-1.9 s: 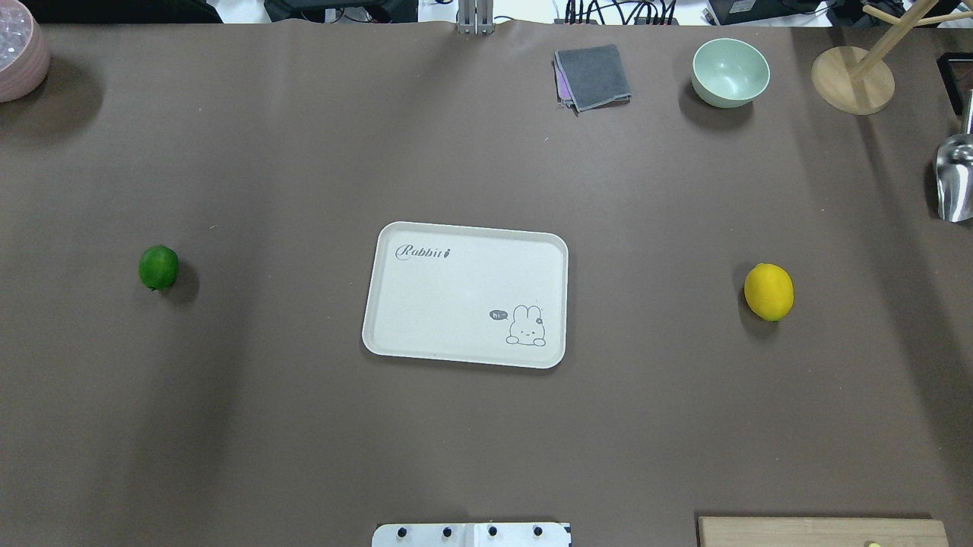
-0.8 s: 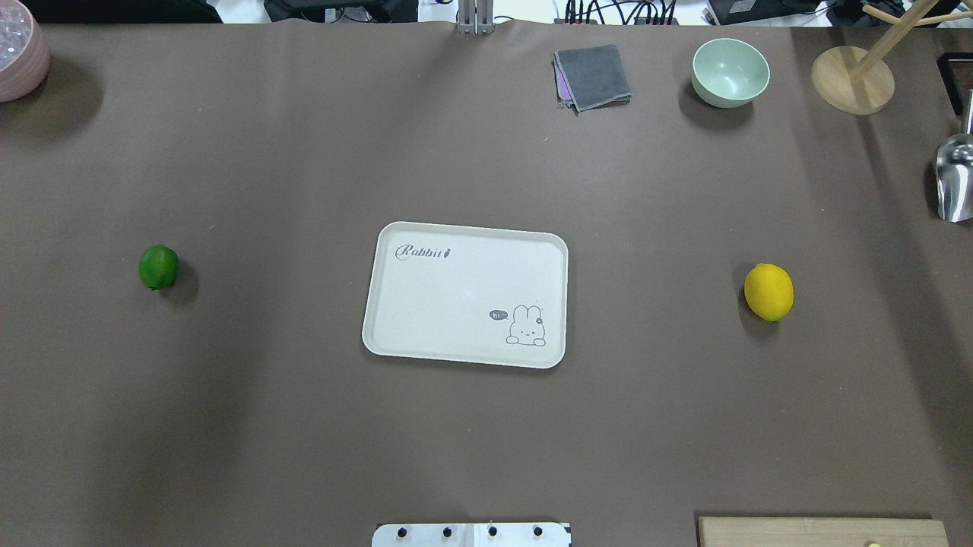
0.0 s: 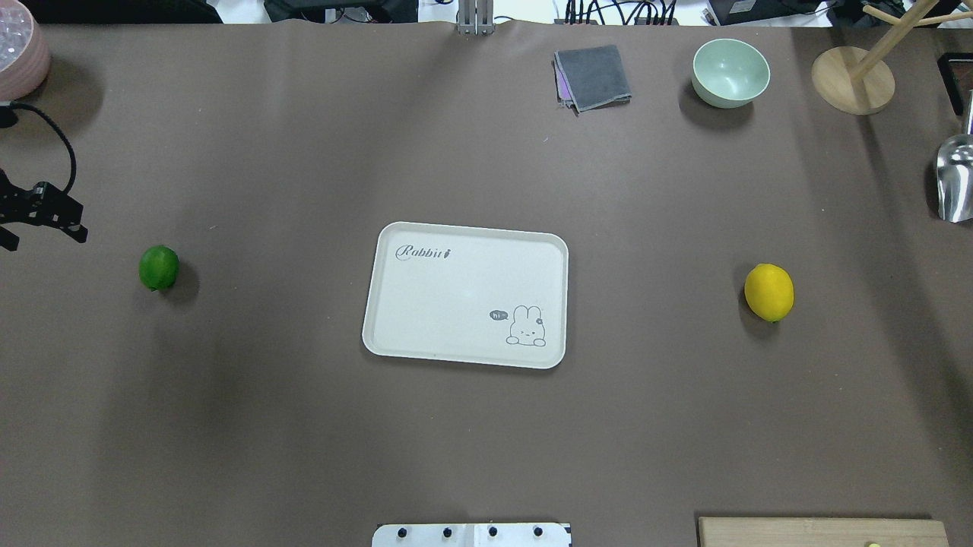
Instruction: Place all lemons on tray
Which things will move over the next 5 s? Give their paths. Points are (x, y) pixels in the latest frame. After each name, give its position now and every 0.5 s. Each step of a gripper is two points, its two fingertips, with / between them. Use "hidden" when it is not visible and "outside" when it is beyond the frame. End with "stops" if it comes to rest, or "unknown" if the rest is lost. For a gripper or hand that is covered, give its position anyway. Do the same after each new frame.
green lime: (158, 267) (158, 267) (158, 267) (159, 267) (161, 267) (139, 257) (102, 236) (109, 190) (129, 168) (164, 177) (199, 201)
yellow lemon: (769, 292) (769, 292) (769, 292) (769, 292) (769, 292) (769, 292) (771, 293) (752, 264) (674, 248) (573, 262) (520, 285)
robot's left gripper: (17, 247)/(81, 240) (77, 244)/(138, 237) (111, 256)/(170, 251) (130, 267)/(185, 264) (150, 270)/(188, 267) (141, 269)/(174, 266) (91, 240)/(128, 237) (91, 196)/(132, 194) (111, 172)/(154, 168) (155, 188)/(195, 183) (186, 211)/(225, 205)
robot's right gripper: outside (917, 197)/outside (823, 224)/(880, 231) (770, 262)/(824, 268) (754, 283)/(808, 287) (744, 290)/(798, 294) (745, 297)/(790, 300) (736, 274)/(773, 277) (644, 237)/(681, 243) (536, 271)/(575, 272) (496, 293)/(532, 292)

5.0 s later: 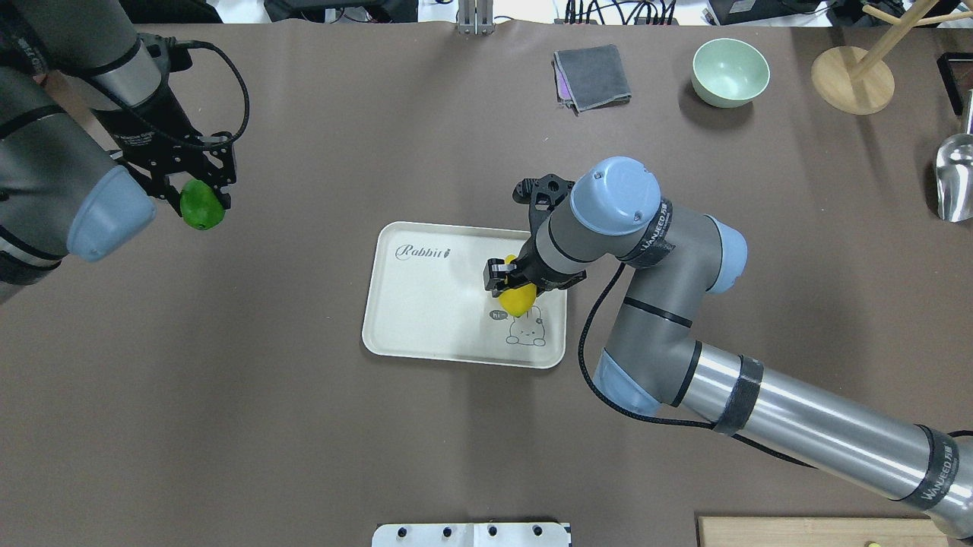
green lime: (202, 204) (248, 219) (299, 238) (350, 248) (392, 266) (411, 279) (418, 287) stops
robot's left gripper: (190, 213)/(229, 206) (232, 227)/(268, 217) (285, 248)/(320, 236) (338, 258)/(370, 245) (377, 272)/(407, 259) (403, 295)/(432, 281) (388, 293)/(440, 269) (291, 238)/(350, 219) (96, 248)/(160, 236) outside outside
robot's right gripper: (496, 293)/(532, 293) (483, 294)/(534, 296) (547, 225)/(602, 236) (749, 192)/(804, 203) (926, 223)/outside outside outside outside outside stops

